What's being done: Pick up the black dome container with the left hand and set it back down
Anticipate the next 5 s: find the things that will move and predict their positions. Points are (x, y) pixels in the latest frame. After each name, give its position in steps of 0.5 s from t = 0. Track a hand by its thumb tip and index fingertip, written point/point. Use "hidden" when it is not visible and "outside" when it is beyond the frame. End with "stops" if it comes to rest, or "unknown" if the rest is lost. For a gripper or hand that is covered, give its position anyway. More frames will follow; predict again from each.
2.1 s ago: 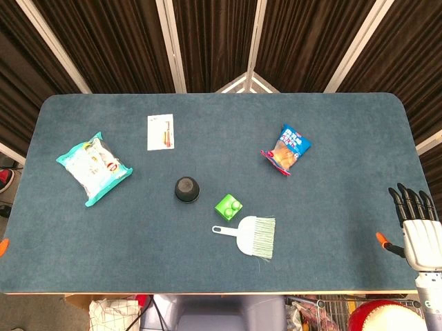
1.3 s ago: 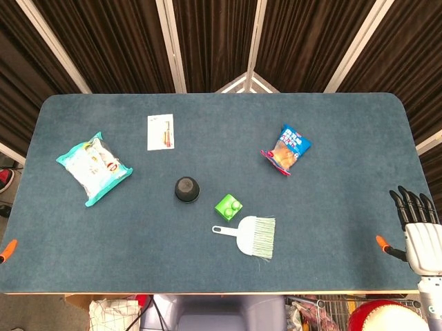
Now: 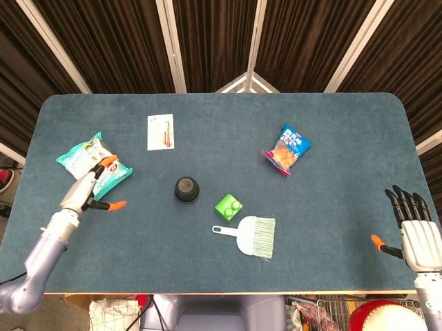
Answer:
black dome container cover: (187, 189) (187, 189) (187, 189) (187, 189) (187, 189) (189, 190) (189, 193) (188, 191) (177, 181) (151, 178) (135, 172)
black round container base: (187, 191) (187, 191) (187, 191) (187, 191) (187, 191) (189, 192) (190, 195) (188, 193) (178, 183) (152, 180) (136, 173)
left robot hand: (126, 203)/(117, 157) (156, 205)/(148, 162) (174, 207)/(168, 165) (184, 208)/(179, 166) (191, 210)/(186, 169) (195, 209)/(190, 168) (196, 207)/(192, 168) (195, 204)/(190, 166) (186, 196)/(180, 154) (160, 194)/(155, 151) (147, 190)/(140, 143)
right robot hand: (372, 235)/(385, 190) (369, 237)/(383, 191) (369, 235)/(383, 189) (369, 235)/(383, 189) (369, 235)/(383, 189) (367, 235)/(381, 189) (365, 236)/(378, 190) (364, 237)/(377, 191) (364, 238)/(376, 191) (361, 238)/(373, 192) (360, 238)/(372, 192)

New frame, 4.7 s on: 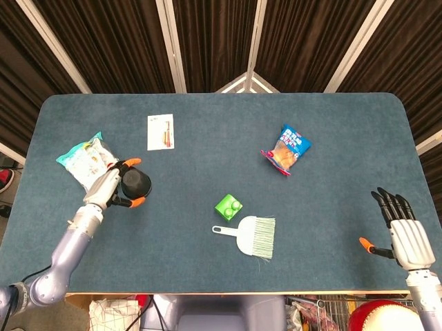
black dome container cover: (136, 183) (135, 164) (145, 171) (144, 178) (139, 185) (141, 188) (145, 191) (150, 192) (151, 193) (148, 188) (156, 183)
black round container base: (137, 185) (136, 165) (146, 172) (145, 178) (140, 186) (142, 190) (147, 192) (151, 194) stops
left robot hand: (144, 198)/(141, 160) (148, 184)/(139, 132) (157, 191)/(149, 138) (155, 197)/(148, 145) (148, 200)/(143, 158) (150, 201)/(144, 166) (154, 203)/(148, 168) (157, 204)/(153, 171) (155, 203)/(154, 173) (154, 198)/(150, 167) (163, 192)/(160, 164)

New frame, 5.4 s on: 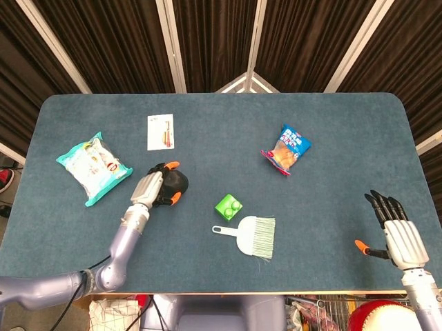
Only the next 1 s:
black dome container cover: (174, 183) (183, 190) (184, 191)
left robot hand: (180, 192)/(180, 163) (187, 204)/(185, 168) (186, 206)/(185, 163)

